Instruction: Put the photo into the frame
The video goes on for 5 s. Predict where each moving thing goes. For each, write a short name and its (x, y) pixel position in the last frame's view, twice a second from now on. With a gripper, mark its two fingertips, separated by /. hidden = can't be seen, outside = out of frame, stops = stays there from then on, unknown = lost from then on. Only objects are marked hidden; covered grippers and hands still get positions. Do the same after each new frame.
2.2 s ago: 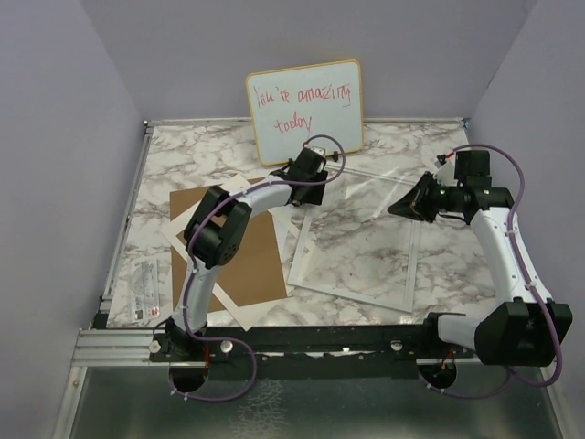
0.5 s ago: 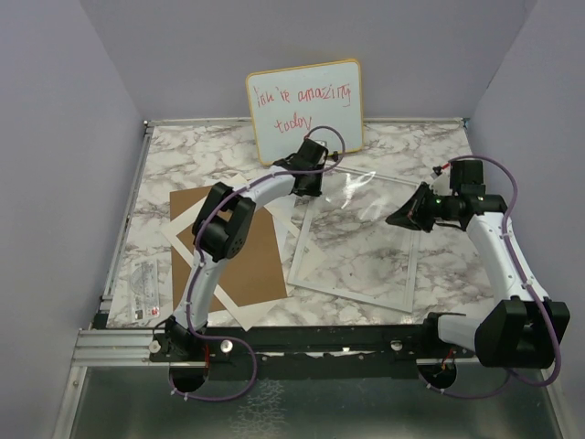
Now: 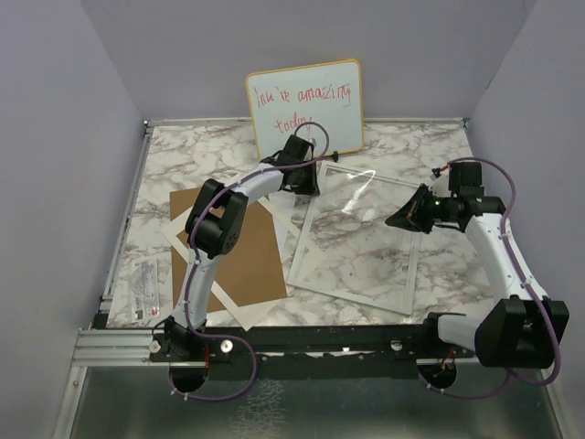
white picture frame: (360, 236) (360, 236) (355, 240) (350, 245) (345, 249) (310, 241) (303, 234) stops
clear plastic sheet: (357, 232) (357, 232) (360, 225) (362, 218) (364, 211) (337, 195) (319, 187) (296, 190) (280, 196) (279, 207) (284, 224)
robot's left gripper: (313, 193)/(317, 193) (308, 193)/(325, 192) (309, 199)/(321, 201) (310, 202)/(313, 202) (292, 209)/(295, 210) (254, 215)/(257, 215) (240, 213)/(254, 210) (218, 200)/(240, 192) (210, 195)/(231, 186) (211, 200)/(231, 192) (220, 213)/(239, 205)
robot's right gripper: (388, 222)/(388, 222) (389, 223)/(389, 223) (397, 225)/(397, 225) (405, 211)/(405, 211) (396, 204)/(396, 204) (372, 188)/(372, 188) (351, 184)/(351, 184) (334, 185)/(334, 185) (305, 174)/(305, 174) (310, 206)/(310, 206) (316, 213)/(320, 217)

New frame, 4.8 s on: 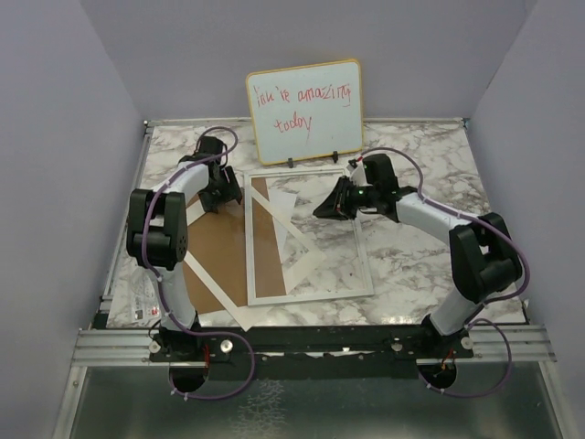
clear plastic sheet: (282, 221) (287, 228) (297, 234) (302, 232) (303, 230) (304, 226) (304, 225) (303, 224) stops
robot's left gripper: (218, 210)/(238, 202) (220, 213)/(240, 205) (222, 212)/(244, 203) (227, 211)/(249, 201) (231, 208)/(255, 197) stops
robot's right gripper: (315, 213)/(317, 215) (319, 216)/(321, 218) (330, 225)/(330, 225) (338, 219)/(338, 219) (339, 217)/(339, 217) (340, 209)/(340, 209) (341, 207)/(341, 207) (339, 207)/(339, 207) (336, 205)/(336, 205) (334, 207)/(334, 210) (331, 212)/(331, 213)

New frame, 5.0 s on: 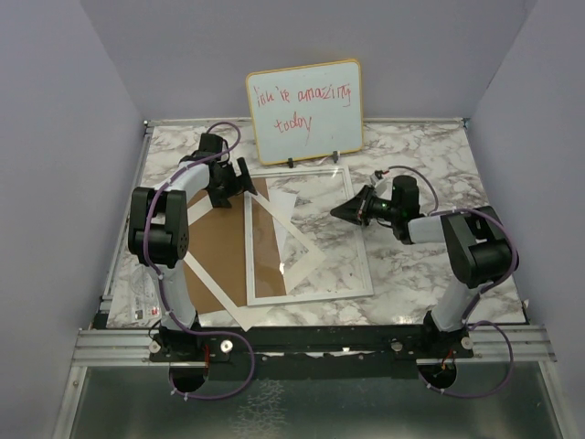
robot's left gripper: (231, 204)/(255, 193) (228, 200)/(245, 192) (230, 204)/(243, 198) stops

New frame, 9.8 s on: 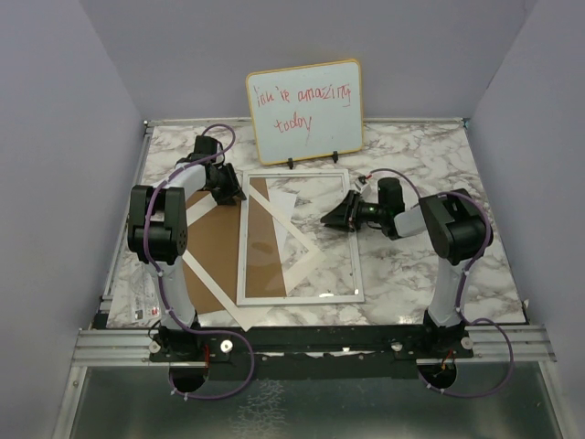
robot's right gripper: (321, 220)/(324, 224) (323, 217)/(329, 223) (324, 219)/(325, 221) (323, 218)/(325, 221) (322, 220)/(324, 222) (322, 220)/(324, 223) (321, 219)/(325, 223) (320, 218)/(326, 224) (326, 212)/(333, 218) (345, 207)/(355, 213) (350, 213)/(361, 218)

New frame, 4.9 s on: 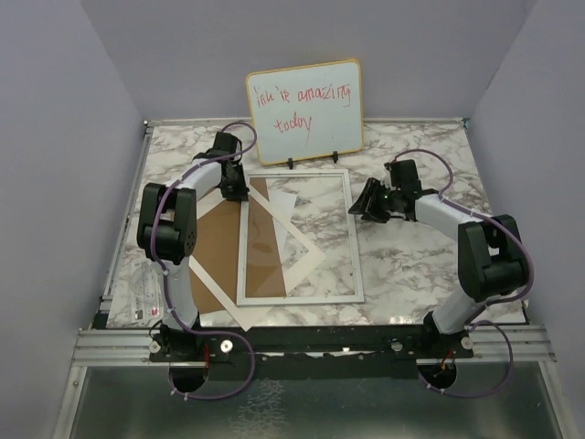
white picture frame: (298, 236) (298, 236) (305, 237) (319, 240) (333, 242) (339, 242) stops
clear plastic sheet: (298, 236) (298, 236) (305, 237) (319, 240) (333, 242) (339, 242) stops
robot's left gripper: (242, 200)/(247, 199) (241, 204)/(257, 199) (244, 206)/(262, 200) (251, 212)/(268, 206) (277, 213)/(294, 209) (276, 212)/(300, 206) (211, 217)/(241, 208) (182, 259)/(207, 246) (188, 270)/(202, 262) (197, 264)/(202, 261) (186, 256)/(189, 254)
robot's right gripper: (350, 211)/(361, 217) (351, 222)/(362, 226) (343, 225)/(354, 230) (351, 225)/(362, 230) (377, 226)/(389, 233) (380, 217)/(395, 225) (364, 188)/(378, 195) (314, 192)/(325, 194) (286, 200)/(296, 201) (256, 223)/(264, 223) (228, 257)/(238, 257)

